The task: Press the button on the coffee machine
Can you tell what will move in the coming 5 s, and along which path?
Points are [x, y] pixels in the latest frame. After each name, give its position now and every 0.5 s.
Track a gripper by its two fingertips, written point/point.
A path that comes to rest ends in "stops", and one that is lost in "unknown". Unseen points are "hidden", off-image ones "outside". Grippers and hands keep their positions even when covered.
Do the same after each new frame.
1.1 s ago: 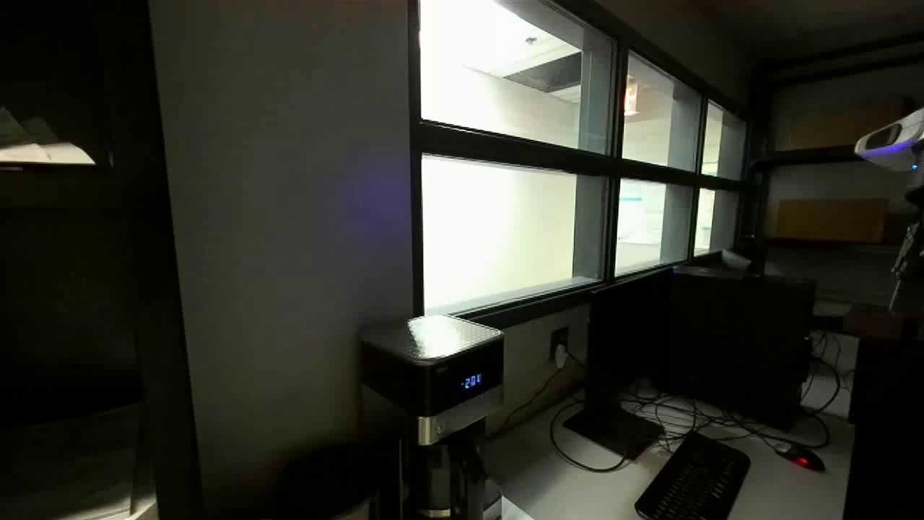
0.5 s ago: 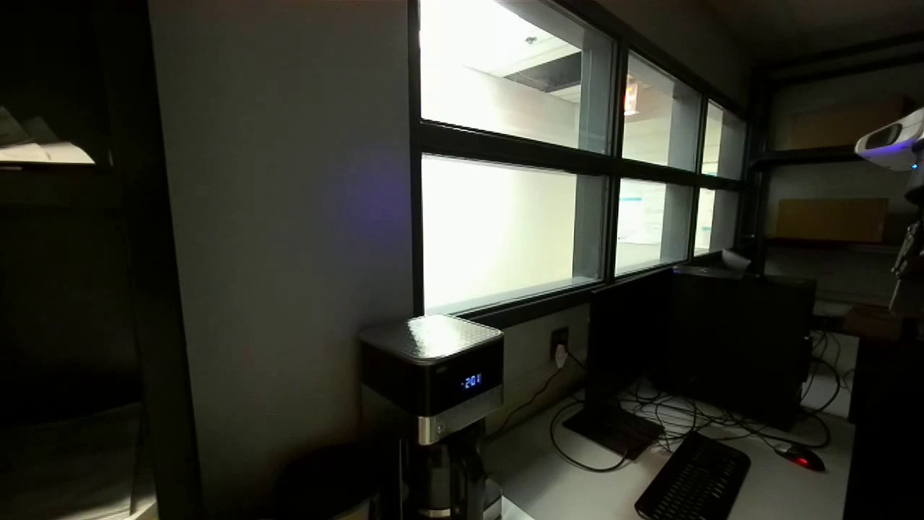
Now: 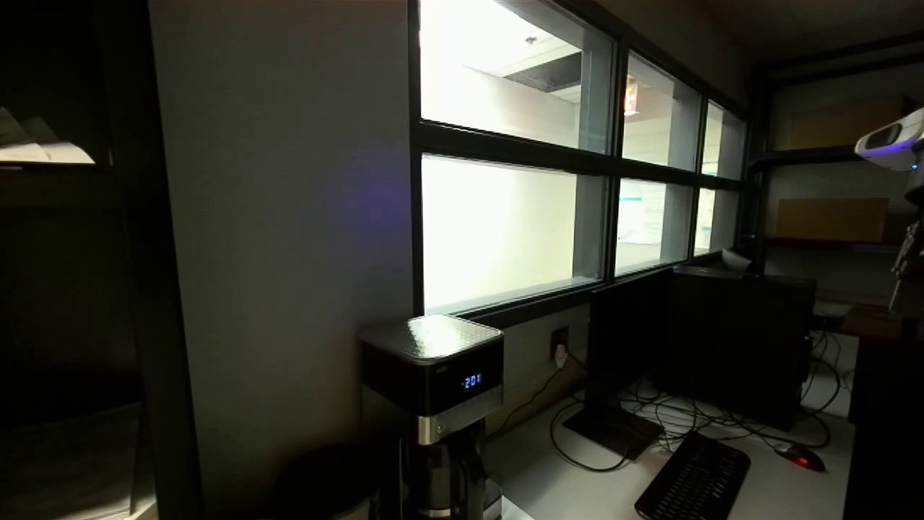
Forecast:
gripper: [903, 316]/outside [899, 319]/outside [844, 324]/[868, 327] [743, 348]/[756, 356] [648, 380]/[648, 388] [576, 405]/[576, 405] [523, 421]/[523, 422] [488, 422]/[488, 423] [464, 429]/[463, 430] [451, 433]/[451, 433] [447, 435]/[447, 435]

